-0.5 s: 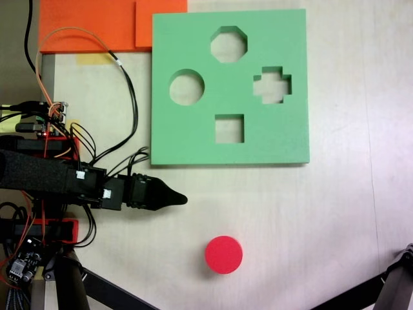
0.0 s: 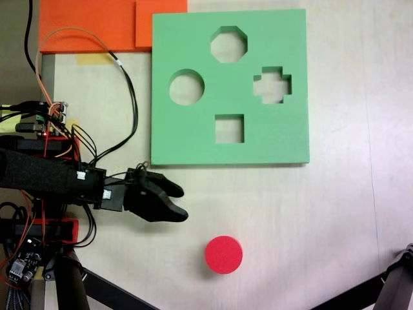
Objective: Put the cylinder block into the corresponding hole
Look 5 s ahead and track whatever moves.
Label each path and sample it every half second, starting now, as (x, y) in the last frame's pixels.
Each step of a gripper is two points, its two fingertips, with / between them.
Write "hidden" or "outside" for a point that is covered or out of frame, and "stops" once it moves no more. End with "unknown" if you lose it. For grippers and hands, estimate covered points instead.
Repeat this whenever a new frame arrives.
red cylinder block: (224, 254) (226, 258) (227, 262) (228, 265) (227, 268) (227, 243) (221, 125) (187, 88) (183, 79) (186, 77) (188, 76)
black robot gripper: (183, 193)/(188, 216) (199, 211)/(191, 241) (216, 230)/(195, 266) (230, 246)/(200, 287) (240, 253)/(212, 292) (246, 230)/(227, 269) (229, 105)/(239, 149) (190, 69)/(208, 107) (181, 62)/(206, 96) (183, 60)/(209, 93) (185, 59)/(210, 92)

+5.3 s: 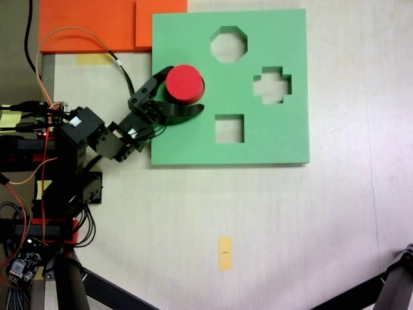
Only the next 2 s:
black robot gripper: (176, 68)/(203, 107) (169, 99)/(192, 134) (192, 176)/(195, 176) (189, 177)/(192, 176) (187, 178)/(189, 177)

